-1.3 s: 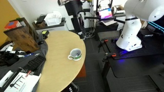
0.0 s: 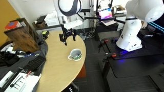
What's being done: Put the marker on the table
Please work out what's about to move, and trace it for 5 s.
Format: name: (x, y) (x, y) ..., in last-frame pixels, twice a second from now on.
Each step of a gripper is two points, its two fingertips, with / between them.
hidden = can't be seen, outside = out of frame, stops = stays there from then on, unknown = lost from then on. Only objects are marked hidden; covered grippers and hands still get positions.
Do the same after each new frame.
marker with blue cap: (77, 55) (77, 55) (77, 55) (77, 55) (77, 55) (76, 55) (75, 53) (71, 47) (67, 42) (67, 39) (76, 42)
gripper: (74, 41)/(66, 45) (77, 47)/(68, 50) (78, 50)/(71, 50) (79, 50)/(74, 51) (77, 51)/(72, 52) (77, 53)/(73, 55) (77, 55)/(74, 56) (73, 51)/(72, 52) (67, 43)/(65, 44) (67, 38)/(65, 39) (77, 43)/(76, 43)

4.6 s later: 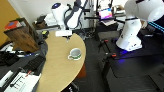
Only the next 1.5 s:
marker with blue cap: (68, 39) (77, 43) (82, 47) (82, 48)
gripper: (69, 39)/(67, 39) (79, 44)/(77, 44) (83, 47)/(82, 47) (82, 46)/(80, 46)

